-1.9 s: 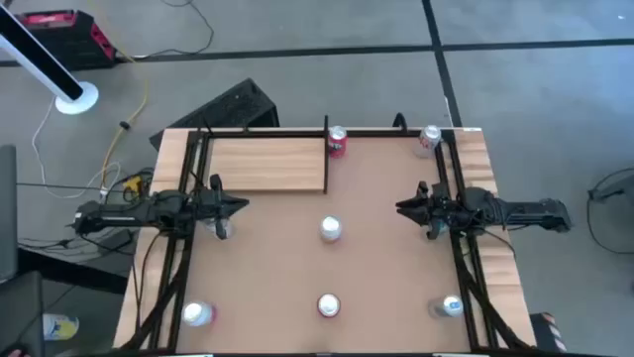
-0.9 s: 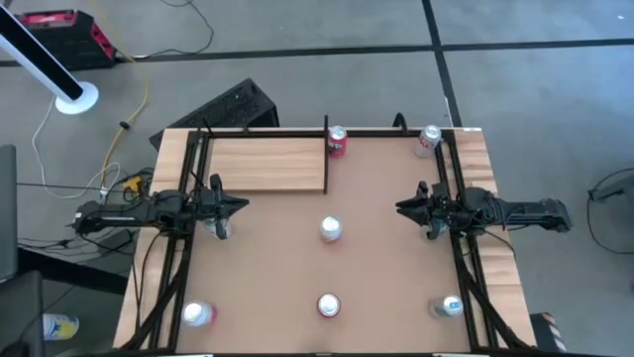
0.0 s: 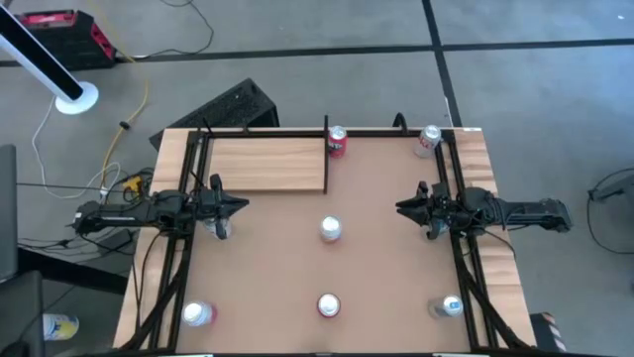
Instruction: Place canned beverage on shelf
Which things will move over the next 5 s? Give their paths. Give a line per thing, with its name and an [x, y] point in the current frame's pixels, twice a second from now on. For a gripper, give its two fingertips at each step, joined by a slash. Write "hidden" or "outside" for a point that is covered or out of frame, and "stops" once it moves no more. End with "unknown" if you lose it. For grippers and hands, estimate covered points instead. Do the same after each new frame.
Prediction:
robot's left gripper: [249, 202]/[249, 202] [249, 202]/[249, 202] [249, 202]/[249, 202] [244, 187]/[244, 187] [244, 172]/[245, 176] [231, 189]/[235, 205] [214, 201]/[222, 215] [212, 208]/[219, 222] [212, 209]/[219, 224] [213, 207]/[219, 221] [211, 212]/[218, 226]
robot's right gripper: [397, 210]/[396, 204] [397, 210]/[396, 204] [398, 208]/[397, 202] [411, 201]/[410, 193] [402, 221]/[400, 212] [368, 236]/[367, 226] [341, 224]/[340, 215] stops

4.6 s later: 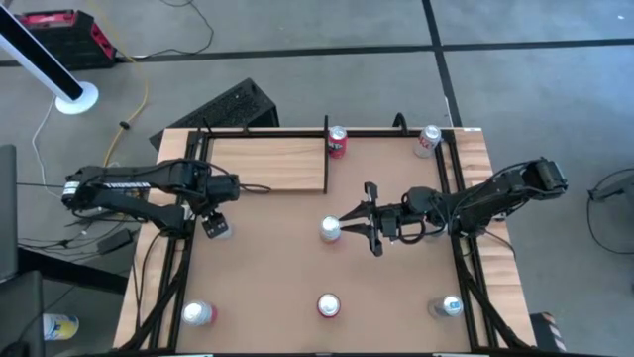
silver Diet Coke can: [217, 224] [217, 224] [217, 224] [217, 224] [218, 223] [219, 224] [222, 225] [228, 213] [235, 181] [231, 160] [235, 156]
robot's left gripper: [212, 209]/[219, 223] [210, 212]/[217, 226] [214, 211]/[220, 225] [216, 210]/[222, 224] [220, 208]/[225, 224] [215, 205]/[222, 225] [214, 217]/[219, 235] [226, 206]/[229, 222] [235, 169]/[236, 185] [226, 148]/[229, 163] [228, 143]/[231, 157]

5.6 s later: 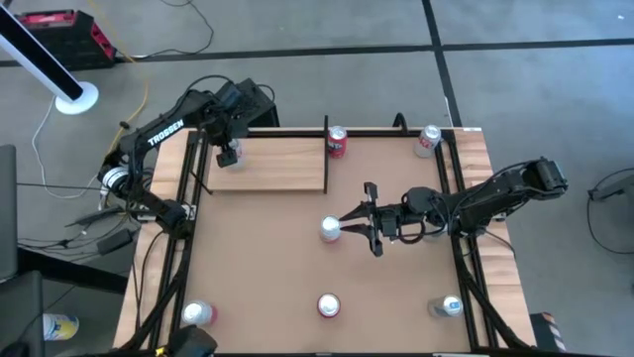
robot's left gripper: [228, 143]/[232, 159] [230, 146]/[235, 162] [228, 142]/[234, 159] [225, 143]/[230, 161] [220, 126]/[228, 145] [244, 132]/[250, 148] [245, 147]/[245, 147] [240, 145]/[240, 145] [235, 159]/[235, 159] [228, 156]/[228, 156] [223, 151]/[223, 151]

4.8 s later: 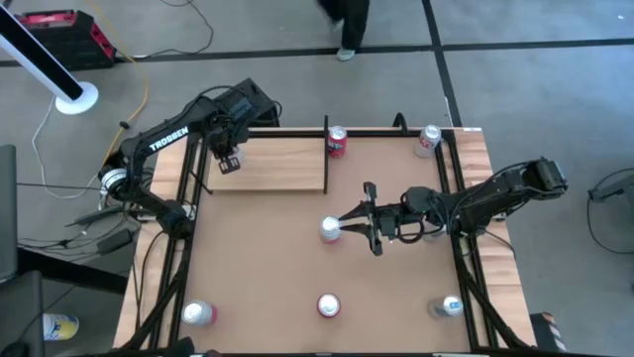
silver Diet Coke can: [233, 155] [232, 151] [234, 152] [231, 145] [228, 141] stops
robot's left gripper: [225, 153]/[225, 153] [221, 148]/[221, 148] [227, 156]/[227, 156] [238, 145]/[238, 145] [235, 140]/[235, 140] [235, 139]/[235, 139] [238, 139]/[238, 139] [250, 148]/[250, 148] [262, 187]/[262, 187] [263, 207]/[263, 207] [264, 208]/[264, 208]
robot's right gripper: [340, 228]/[339, 219] [340, 228]/[339, 219] [340, 228]/[339, 219] [340, 228]/[339, 219] [340, 228]/[339, 219] [340, 228]/[339, 219] [340, 228]/[339, 219] [338, 208]/[339, 199] [401, 112]/[410, 109] [427, 106]/[436, 105] [419, 120]/[439, 117]

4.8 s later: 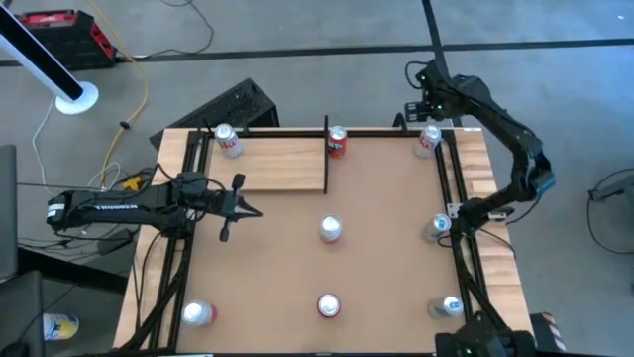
robot's right gripper: [422, 114]/[438, 113] [417, 128]/[441, 125] [418, 129]/[441, 131] [419, 129]/[441, 133] [427, 132]/[449, 139] [419, 133]/[441, 140] [425, 133]/[448, 140] [407, 161]/[427, 151] [412, 158]/[426, 142] [417, 165]/[430, 150] [415, 162]/[424, 148]

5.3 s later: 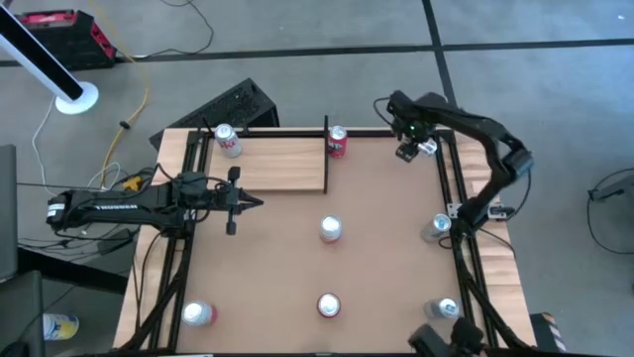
silver Diet Coke can: [424, 145] [371, 128] [304, 145] [254, 160] [244, 167] stops
robot's left gripper: [264, 202]/[264, 202] [264, 198]/[264, 198] [249, 173]/[249, 173] [225, 166]/[225, 166] [225, 168]/[225, 168] [226, 169]/[226, 169] [226, 169]/[226, 169] [238, 169]/[238, 169] [242, 156]/[246, 162] [244, 152]/[252, 166] [246, 151]/[255, 165]
robot's right gripper: [412, 152]/[422, 137] [363, 142]/[374, 123] [279, 160]/[286, 139] [243, 170]/[251, 153] [236, 179]/[244, 163] [237, 179]/[245, 162] [237, 173]/[246, 153] [266, 177]/[271, 153] [307, 193]/[311, 164] [333, 203]/[337, 175] [349, 204]/[356, 176]

